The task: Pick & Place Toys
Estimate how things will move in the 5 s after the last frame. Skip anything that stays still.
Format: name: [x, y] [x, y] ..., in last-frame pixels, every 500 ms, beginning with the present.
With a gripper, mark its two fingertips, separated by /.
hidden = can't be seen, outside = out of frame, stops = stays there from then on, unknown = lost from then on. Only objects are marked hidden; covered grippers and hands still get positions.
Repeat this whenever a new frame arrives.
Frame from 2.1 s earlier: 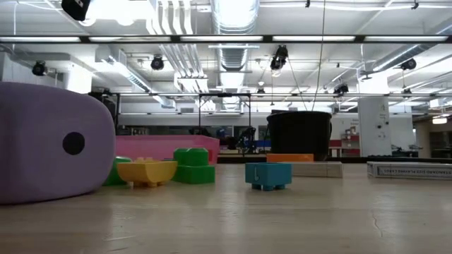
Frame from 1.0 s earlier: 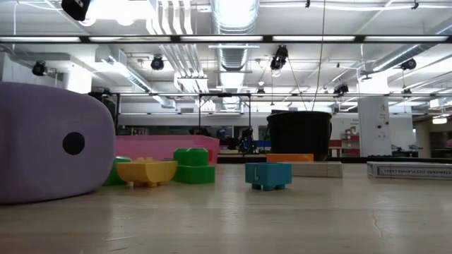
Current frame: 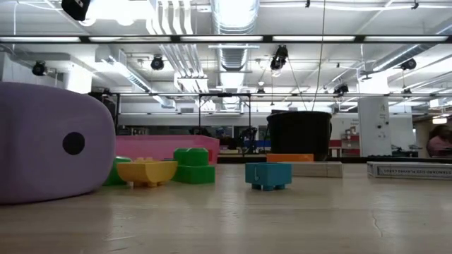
orange toy block: [290, 162] [290, 162] [290, 162] [290, 162] [290, 162] [290, 162] [290, 162] [287, 157] [286, 155] [280, 145] [260, 126]
robot's left gripper: outside outside outside [131, 33]/[124, 23] [152, 47]/[147, 37] [155, 60]/[150, 51] stops
robot's right gripper: outside outside outside [318, 30]/[318, 37] [303, 77]/[303, 78] [300, 110]/[299, 108] [299, 139]/[298, 136] [299, 156]/[297, 153] [298, 162]/[297, 158] [290, 139]/[289, 140] [270, 120]/[269, 122]

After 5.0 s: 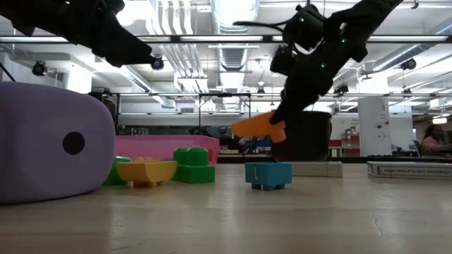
orange toy block: [260, 126] [218, 76] [201, 82] [182, 95] hidden hidden hidden hidden hidden hidden hidden
robot's left gripper: [156, 60]/[151, 51] [159, 55]/[155, 45] [135, 36]/[129, 23] [131, 46]/[126, 35] [131, 48]/[126, 37] [131, 48]/[126, 38] [131, 48]/[126, 38] [131, 53]/[126, 43] [132, 54]/[128, 43] [149, 70]/[146, 62] [174, 80]/[173, 74]
robot's right gripper: [270, 120]/[269, 122] [230, 76]/[230, 79] [213, 82]/[214, 85] [189, 103]/[191, 105] [188, 116]/[192, 118] [187, 115]/[193, 118] [179, 73]/[183, 78] [237, 37]/[237, 45] [293, 39]/[290, 47] [314, 41]/[310, 48] [320, 43]/[317, 50]

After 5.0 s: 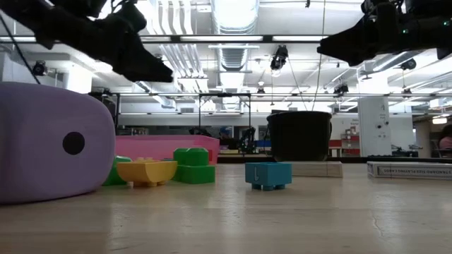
red toy block: [198, 159] [198, 159] [198, 159] [198, 159] [198, 159] [198, 159] [198, 159] [199, 159] [202, 159] [204, 159] [214, 142]
robot's left gripper: [174, 80]/[173, 74] [188, 98]/[184, 95] [197, 111]/[186, 109] [199, 118]/[185, 119] [200, 118]/[187, 119] [200, 118]/[187, 119] [205, 129]/[189, 134] [203, 139]/[184, 146] [202, 159]/[181, 168] [201, 159]/[191, 164] [211, 147]/[203, 151]
robot's right gripper: [320, 43]/[317, 50] [316, 53]/[313, 59] [312, 68]/[309, 72] [303, 81]/[302, 72] [298, 82]/[296, 80] [334, 18]/[318, 28] [353, 13]/[337, 24] [348, 24]/[332, 35] [347, 24]/[331, 35] [345, 30]/[329, 40] [343, 33]/[328, 42]

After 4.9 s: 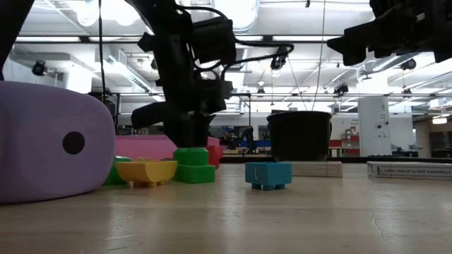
red toy block: [207, 157] [243, 82] [203, 70] [187, 98] [171, 127] hidden hidden hidden hidden hidden hidden
robot's left gripper: [204, 156]/[196, 160] [244, 87]/[241, 86] [205, 78]/[205, 75] [171, 110]/[174, 110] [162, 119]/[167, 119] [161, 114]/[170, 116] [184, 78]/[188, 72] [184, 76]/[185, 69] [184, 77]/[183, 70] [183, 79]/[183, 72] [182, 81]/[182, 75]
robot's right gripper: [343, 33]/[328, 42] [343, 34]/[327, 43] [336, 32]/[321, 41] [332, 32]/[317, 41] [327, 44]/[313, 53] [325, 53]/[311, 61] [319, 69]/[306, 80] [303, 68]/[289, 83] [256, 84]/[242, 98] [230, 84]/[218, 102] [245, 39]/[227, 58]

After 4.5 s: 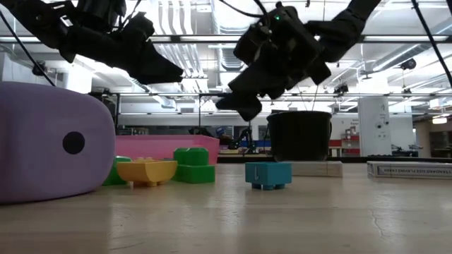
robot's left gripper: [183, 79]/[183, 72] [182, 81]/[182, 75] [179, 83]/[183, 80] [179, 83]/[183, 79] [175, 91]/[179, 89] [162, 102]/[170, 106] stops
robot's right gripper: [230, 84]/[218, 102] [245, 39]/[227, 58] [258, 0]/[237, 19] outside/[239, 13] outside/[239, 12] outside/[238, 16] outside/[230, 21] outside/[227, 11] outside/[227, 9] outside/[228, 12] outside/[227, 20]

